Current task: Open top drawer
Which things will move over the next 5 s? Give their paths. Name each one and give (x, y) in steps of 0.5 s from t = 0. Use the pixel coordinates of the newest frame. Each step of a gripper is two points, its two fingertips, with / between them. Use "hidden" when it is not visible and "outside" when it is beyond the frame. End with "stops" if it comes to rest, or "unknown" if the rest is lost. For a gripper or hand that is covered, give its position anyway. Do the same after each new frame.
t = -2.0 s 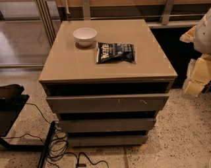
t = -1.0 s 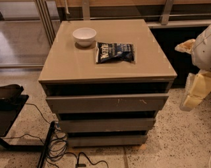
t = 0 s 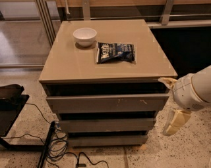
robot gripper with yellow fingers: (159, 80)/(166, 134) (154, 82)/(161, 135) (145, 86)/(151, 136) (135, 89)/(140, 136) (133, 88)/(137, 132) (131, 88)/(134, 129) (130, 85)/(133, 124) (130, 88)/(133, 125) (130, 90)/(131, 119) (129, 93)/(128, 111) (128, 96)/(128, 108)

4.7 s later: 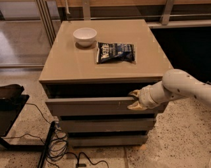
grey top drawer: (107, 91) (107, 93) (107, 94) (107, 95) (107, 96) (107, 96) (107, 96) (107, 97) (107, 100) (107, 103) (107, 104)
robot gripper with yellow fingers: (129, 94)/(128, 107) (128, 98)/(128, 109) (128, 100)/(128, 111) (128, 102)/(129, 112) (129, 103)/(129, 114) (129, 103)/(129, 114) (129, 103)/(129, 114) (129, 104)/(130, 115) (131, 109)/(131, 120) (133, 114)/(132, 125) (133, 115)/(133, 127)

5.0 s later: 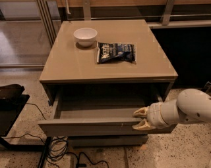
grey top drawer: (107, 104) (107, 104) (107, 104) (107, 105) (107, 108) (107, 112) (107, 113) (107, 114) (107, 113) (106, 114) (106, 117)
robot gripper with yellow fingers: (133, 115)/(133, 127) (133, 114)/(133, 126) (134, 114)/(134, 126) (136, 115)/(136, 127) (139, 121)/(137, 132) (140, 127)/(139, 138) (141, 129)/(139, 140) (141, 129)/(140, 140) (142, 128)/(141, 142) (143, 129)/(143, 145) (146, 135)/(145, 148)

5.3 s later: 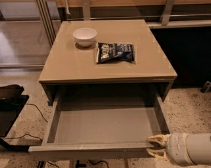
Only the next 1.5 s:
robot gripper with yellow fingers: (148, 139)/(147, 150) (148, 140)/(147, 150) (148, 139)/(147, 150) (150, 128)/(155, 164)

